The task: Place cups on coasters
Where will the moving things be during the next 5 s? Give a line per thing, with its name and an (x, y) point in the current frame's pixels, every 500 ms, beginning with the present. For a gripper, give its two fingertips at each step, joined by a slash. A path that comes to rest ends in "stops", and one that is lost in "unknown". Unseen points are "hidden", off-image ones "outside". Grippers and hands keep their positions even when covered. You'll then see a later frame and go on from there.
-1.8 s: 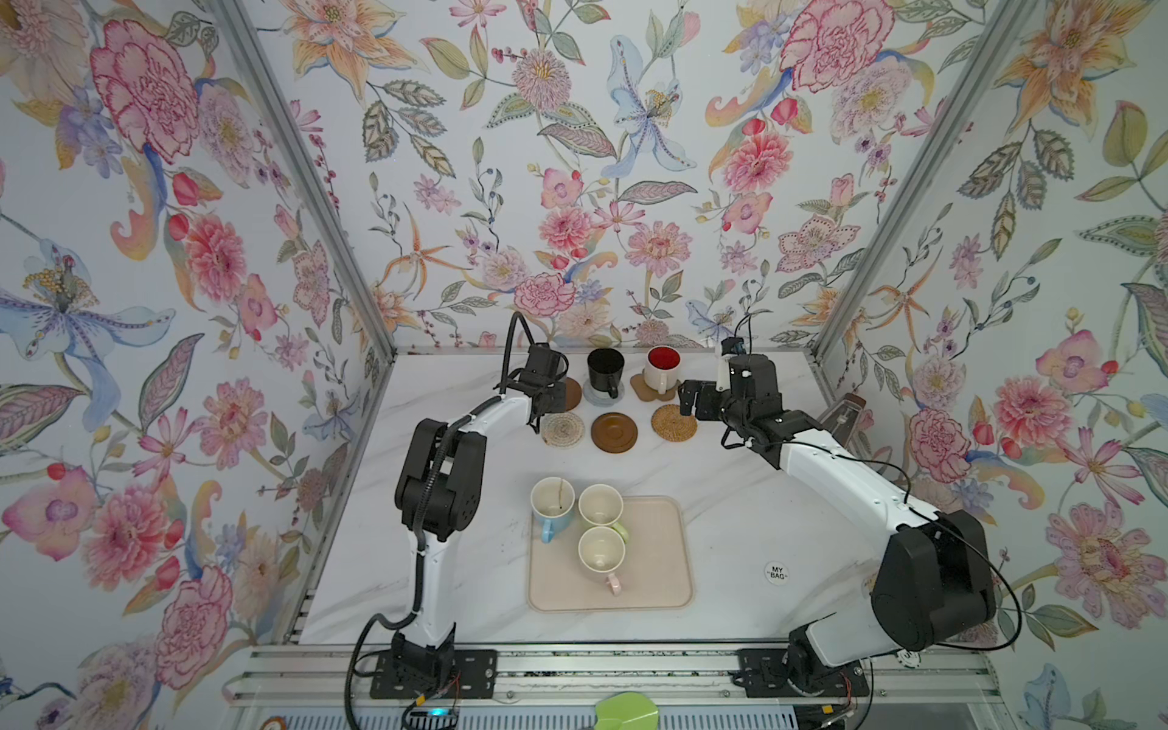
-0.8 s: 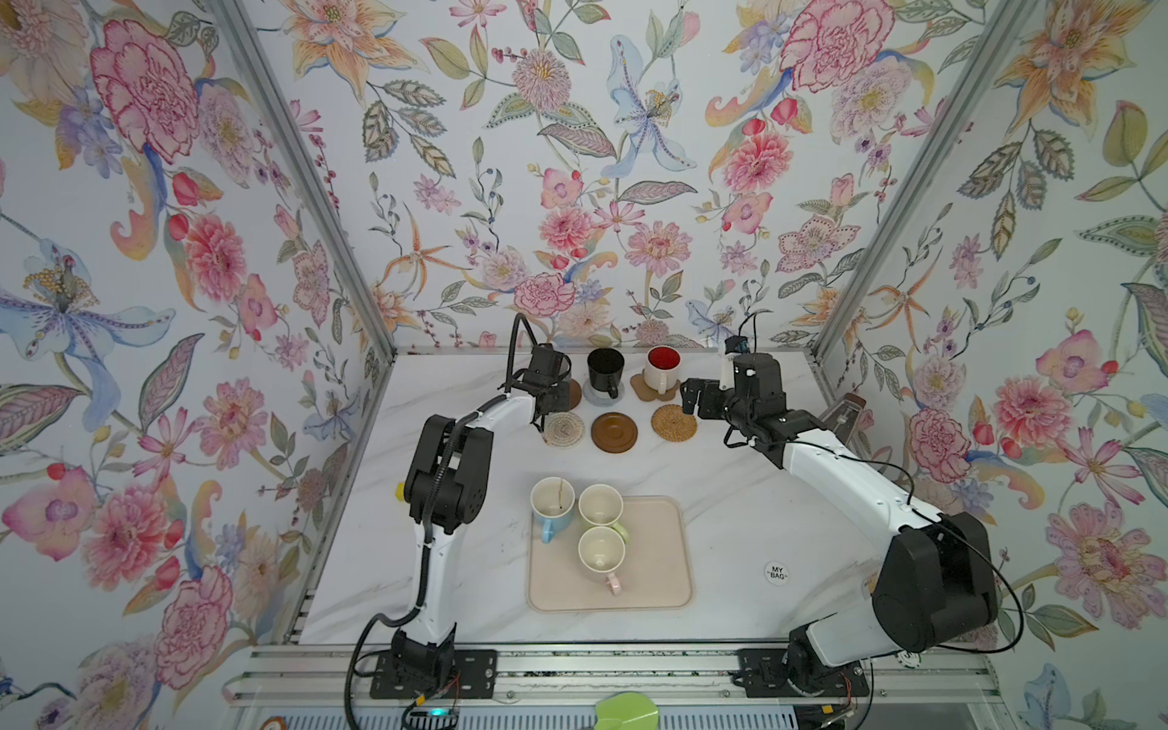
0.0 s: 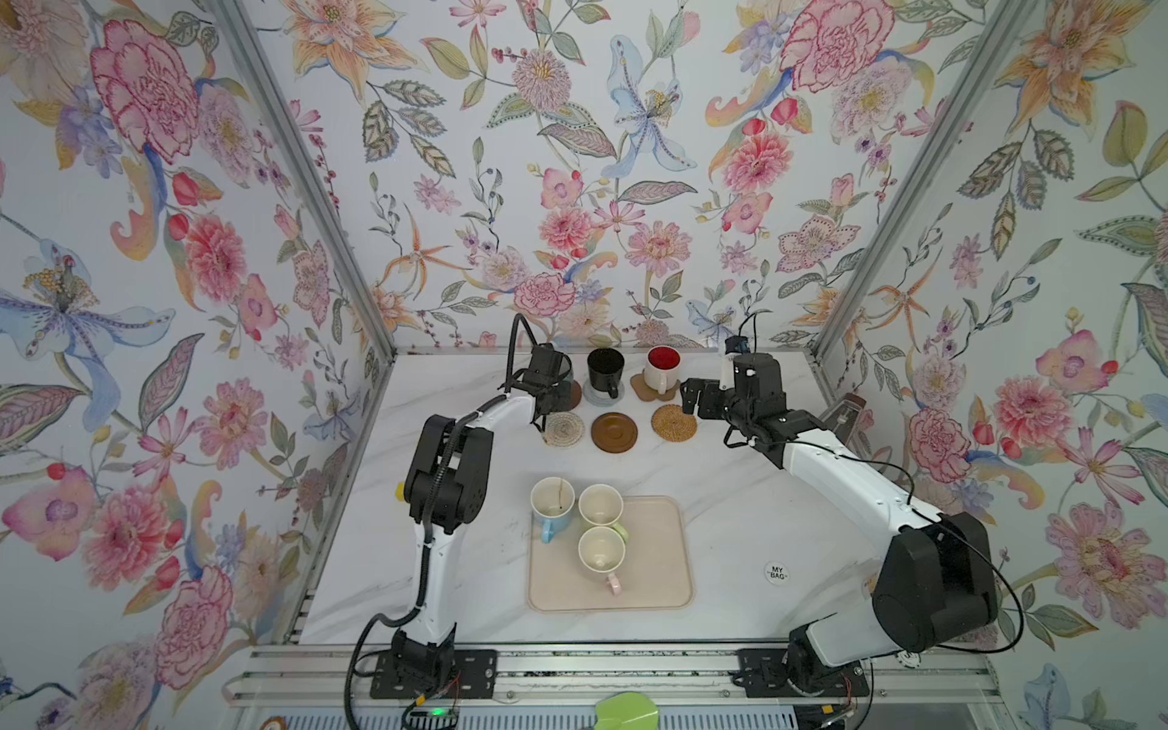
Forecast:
robot's left gripper: (553, 394)/(559, 394) (553, 395)/(560, 395) (553, 395)/(559, 395) (549, 397)/(556, 397) (550, 396)/(556, 396) (548, 395)/(559, 394) (545, 395)/(562, 394) (534, 394)/(572, 394) (525, 380)/(567, 379) (497, 399)/(543, 397) (474, 433)/(522, 429)
robot's right gripper: (682, 387)/(726, 389) (682, 387)/(726, 389) (682, 387)/(726, 389) (682, 388)/(725, 391) (682, 388)/(725, 391) (681, 388)/(724, 391) (681, 388)/(724, 391) (681, 388)/(723, 391) (680, 389)/(723, 392) (653, 434)/(695, 431) (632, 551)/(664, 533)

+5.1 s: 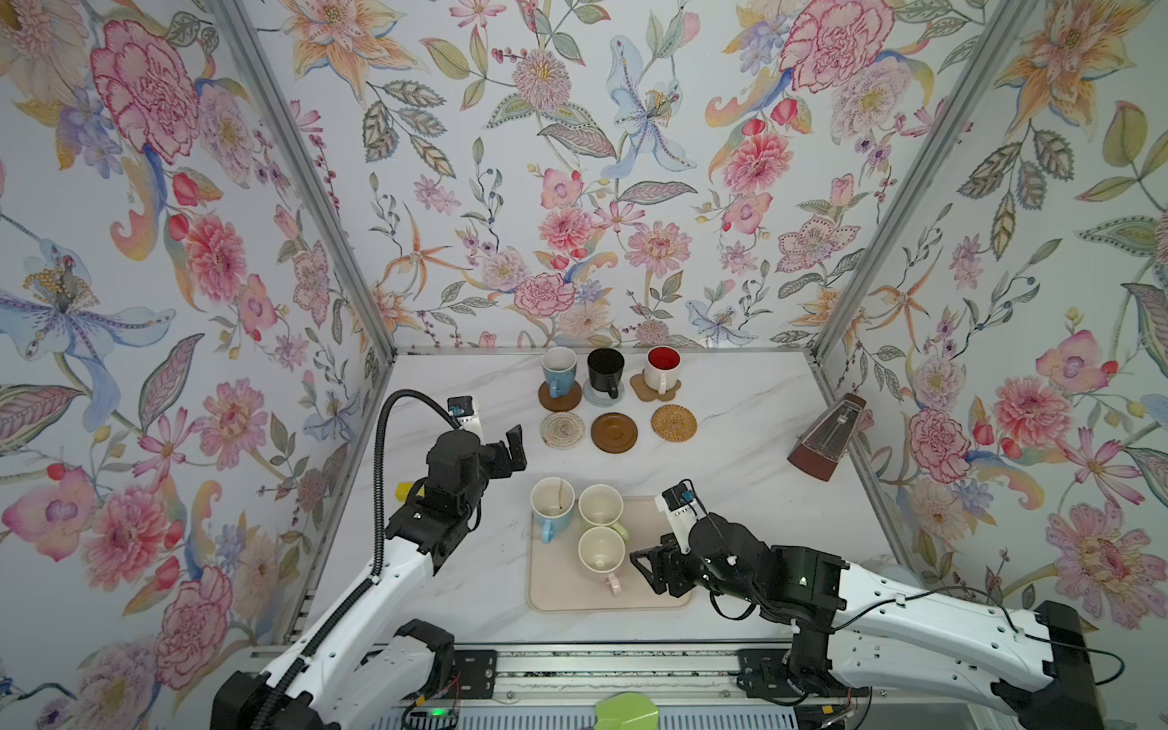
pale pink mug: (602, 555) (602, 555) (602, 555) (602, 555) (602, 555) (610, 555) (641, 543) (677, 498) (686, 454) (686, 417) (686, 398)
robot's left gripper: (472, 433)/(521, 429) (460, 447)/(510, 441) (457, 455)/(507, 449) (457, 456)/(507, 450) (459, 457)/(509, 451) (459, 458)/(509, 452) (459, 455)/(508, 448) (456, 455)/(504, 447) (455, 461)/(503, 452) stops
robot's right gripper: (632, 558)/(661, 542) (613, 584)/(638, 569) (608, 588)/(626, 577) (606, 586)/(618, 579) (610, 584)/(617, 581) (621, 587)/(628, 583) (650, 582)/(656, 578) (686, 531)/(693, 530) (684, 462)/(690, 461) (686, 425)/(692, 424) (686, 421)/(691, 421)

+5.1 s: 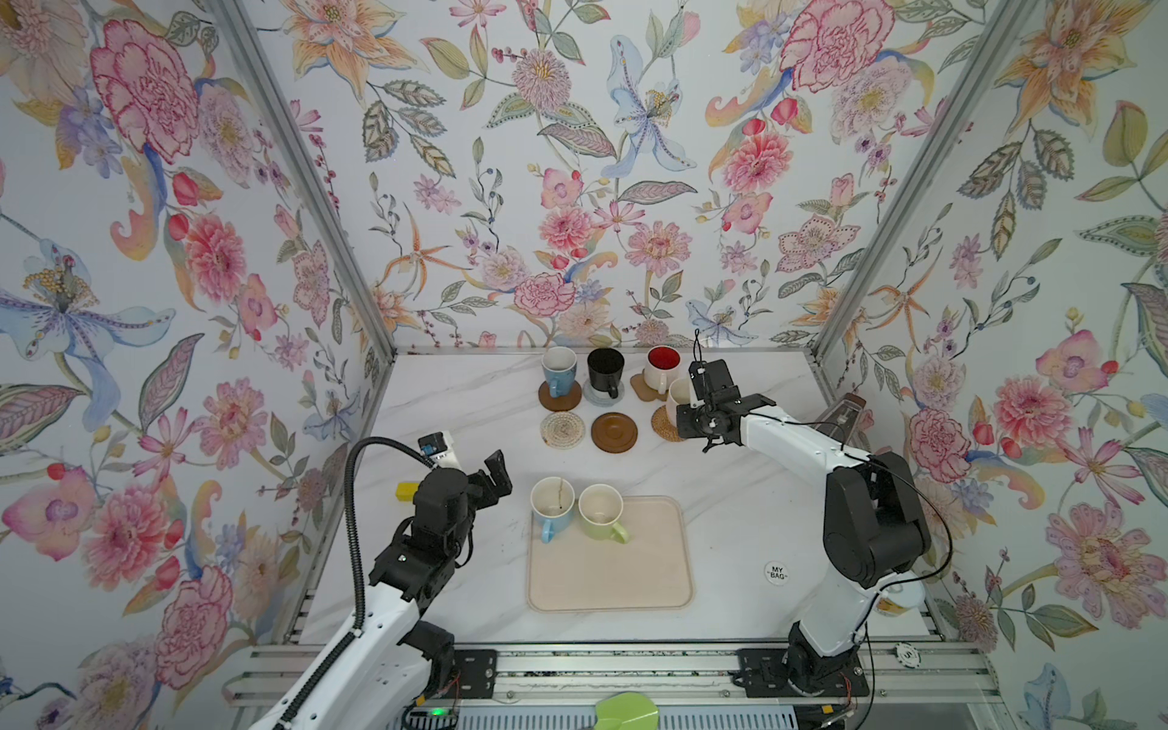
robot's right gripper: (686, 421)/(691, 421) (684, 419)/(690, 418) (681, 423)/(687, 423) (681, 423)/(686, 423) (682, 430)/(687, 430) (681, 428)/(687, 427) (679, 426)/(685, 426) (677, 425)/(686, 424) (673, 422)/(687, 421) (665, 418)/(696, 416) (673, 405)/(716, 406)

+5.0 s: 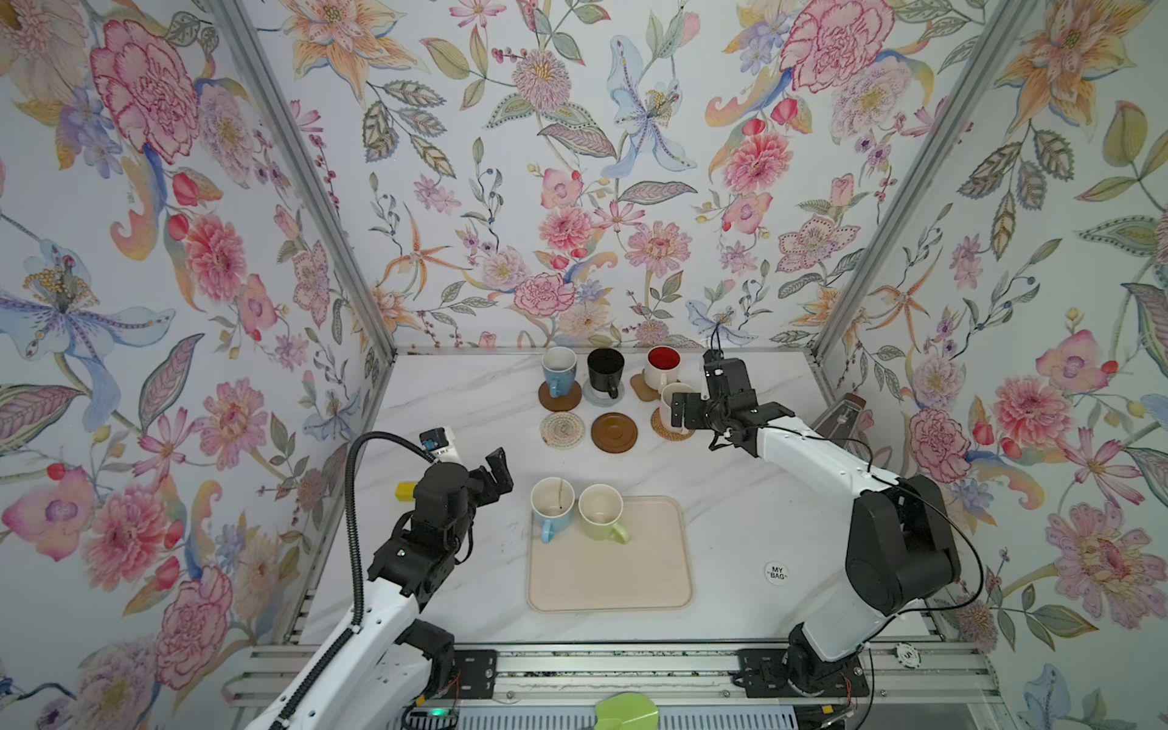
robot's left gripper: (458, 465)/(503, 452) (472, 485)/(512, 476) (500, 520)/(537, 518) (522, 537)/(554, 537) (529, 536)/(559, 537) (537, 533)/(560, 535) (540, 533)/(557, 535) (545, 530)/(552, 531) (545, 530)/(552, 531) (536, 529)/(544, 530) (528, 516)/(536, 517)
robot's right gripper: (673, 405)/(716, 406) (682, 394)/(726, 396) (683, 395)/(727, 398) (689, 397)/(734, 400) (694, 401)/(739, 405) stops

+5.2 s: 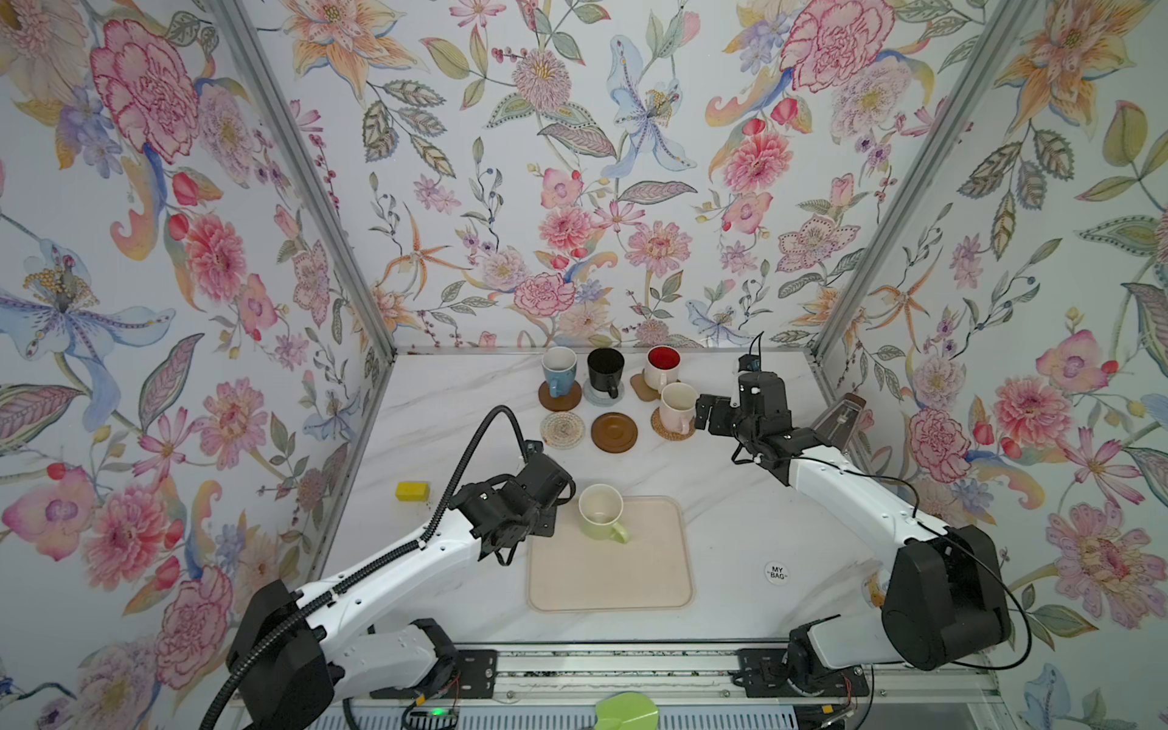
robot's left gripper: (530, 505)/(538, 506) (529, 471)/(536, 472) (541, 442)/(548, 443) (546, 435)/(553, 435) (552, 428)/(559, 429) (553, 430)/(560, 430) (555, 428)/(561, 429) (551, 425)/(565, 427) (544, 423)/(573, 426) (536, 419)/(578, 423) (514, 408)/(561, 410)

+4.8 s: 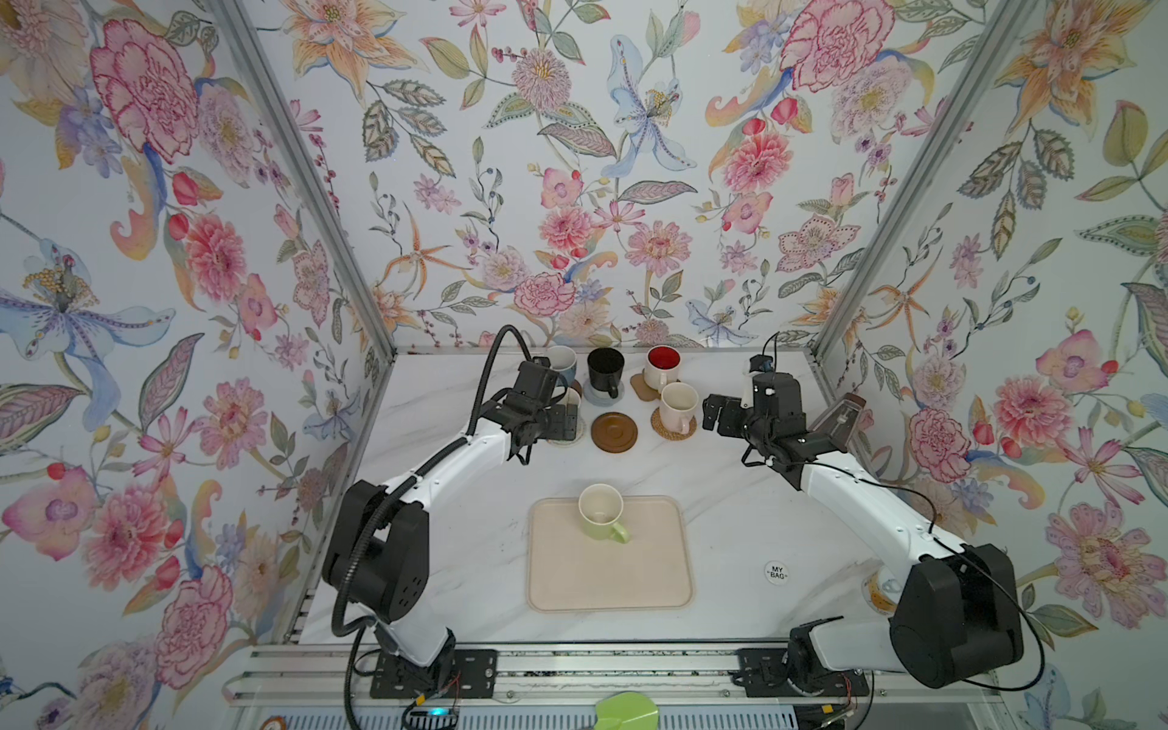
robot's left gripper: (526, 415)/(570, 418) (500, 435)/(547, 437) (496, 443)/(542, 441) (482, 458)/(529, 454) stops
robot's right gripper: (705, 403)/(750, 409) (705, 401)/(749, 408) (678, 393)/(723, 395) (658, 424)/(702, 421) (637, 495)/(667, 482) (626, 549)/(645, 530) (621, 546)/(634, 532) (617, 543)/(629, 530) stops

